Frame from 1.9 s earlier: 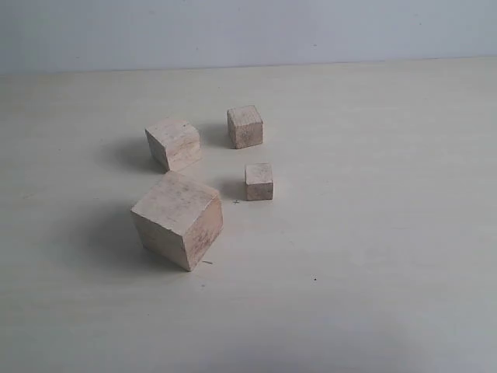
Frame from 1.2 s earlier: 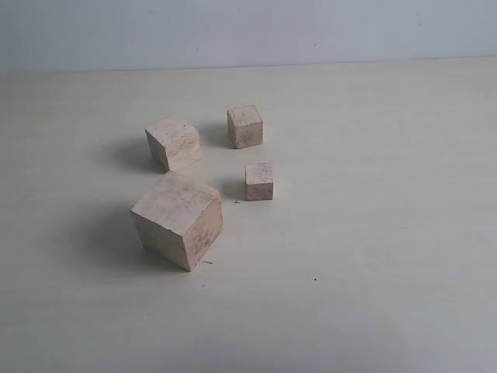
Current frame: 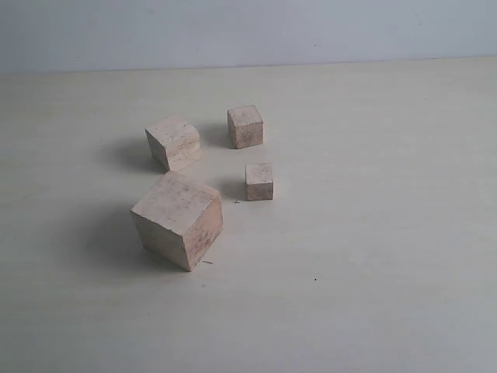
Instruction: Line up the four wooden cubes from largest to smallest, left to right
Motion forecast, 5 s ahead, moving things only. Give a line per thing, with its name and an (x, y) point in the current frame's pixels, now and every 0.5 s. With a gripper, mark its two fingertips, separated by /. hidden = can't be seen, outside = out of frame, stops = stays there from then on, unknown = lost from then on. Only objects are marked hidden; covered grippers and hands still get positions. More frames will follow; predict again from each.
largest wooden cube: (178, 221) (178, 221) (178, 221) (178, 221) (178, 221) (178, 221) (179, 207) (186, 141) (186, 133) (180, 181) (184, 184)
robot's right gripper: outside outside (184, 99)/(185, 99) (147, 183)/(147, 183) (144, 203)/(168, 174) (134, 230)/(184, 169) (156, 239)/(202, 180) (154, 182)/(184, 128) (199, 170)/(197, 122) (181, 200)/(178, 153) (191, 208)/(194, 163)

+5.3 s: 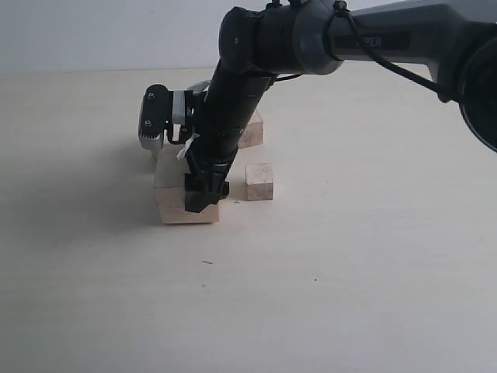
second-largest wooden cube: (173, 143) (173, 143) (173, 143) (173, 143) (173, 143) (173, 143) (177, 139) (176, 66) (203, 91) (238, 145) (273, 198)
robot's right gripper: (190, 209)/(193, 164) (185, 208)/(193, 157) (180, 196)/(191, 143) (138, 108)/(166, 78) (120, 93)/(169, 67) (146, 141)/(191, 115) (157, 145)/(190, 126) (146, 61)/(182, 36) (169, 32)/(207, 5) (265, 119)/(281, 87) (276, 212)/(269, 174)

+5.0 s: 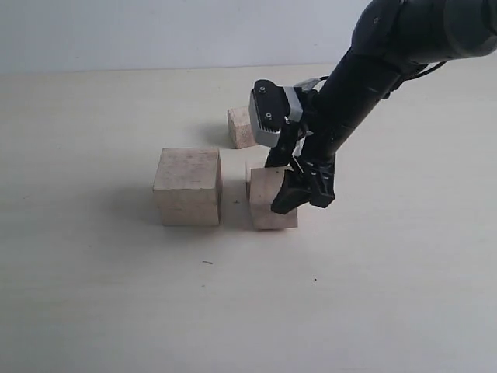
second-largest wooden cube: (273, 198) (252, 183) (246, 190) (242, 187) stops
smallest wooden cube: (259, 180) hidden hidden hidden hidden hidden (251, 166) stops
robot's right gripper: (276, 212)/(269, 174) (255, 199)/(248, 159) (247, 206)/(242, 167) (242, 202)/(239, 164) (237, 201)/(235, 163) (234, 198)/(233, 152) (247, 72)/(256, 66) (249, 71)/(249, 71) (233, 98)/(263, 87) (218, 122)/(267, 107) (215, 126)/(263, 114)

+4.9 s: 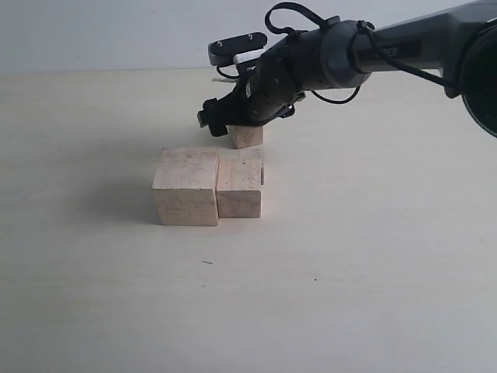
second-smallest wooden cube: (245, 127) (243, 129) (272, 85) (309, 83) (309, 150) (296, 169) (283, 187) stops
robot's right gripper: (215, 127)/(263, 115) (227, 132)/(257, 125) (245, 67)/(277, 49) (297, 88)/(317, 60) (314, 169)/(312, 137) (289, 200)/(285, 170) (285, 202)/(282, 172) (285, 202)/(281, 171) (284, 186)/(286, 148) (311, 169)/(321, 132) (305, 187)/(318, 154)

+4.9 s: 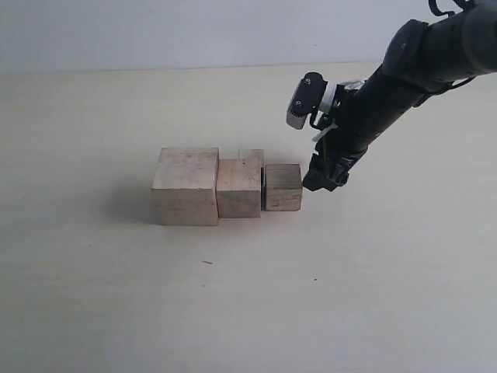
smallest wooden cube: (251, 166) (251, 166) (251, 166) (251, 166) (251, 166) (251, 166) (251, 166) (251, 166) (252, 166) (253, 165) (273, 139)
robot's right gripper: (307, 186)/(319, 153) (297, 186)/(312, 154) (298, 180)/(311, 150) (296, 98)/(302, 94) (260, 103)/(260, 103) (225, 124)/(268, 122) (227, 135)/(272, 135) (232, 137)/(276, 140) (231, 146)/(275, 149) (239, 148)/(267, 149) (241, 130)/(268, 128)

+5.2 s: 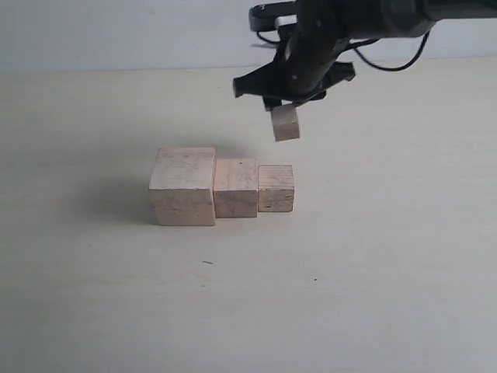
smallest wooden cube: (285, 123) (312, 149) (338, 176) (338, 189) (321, 193) (314, 194) (314, 194) (314, 194) (311, 193) (308, 192) (307, 192)
robot's right gripper: (265, 107)/(293, 103) (332, 72)/(360, 66) (331, 171)/(336, 151) (314, 180)/(312, 158) (303, 192)/(302, 172) (304, 185)/(306, 156) (346, 165)/(350, 161) (344, 202)/(344, 202) (335, 197)/(336, 197) (327, 193)/(327, 193) (325, 191)/(325, 191)

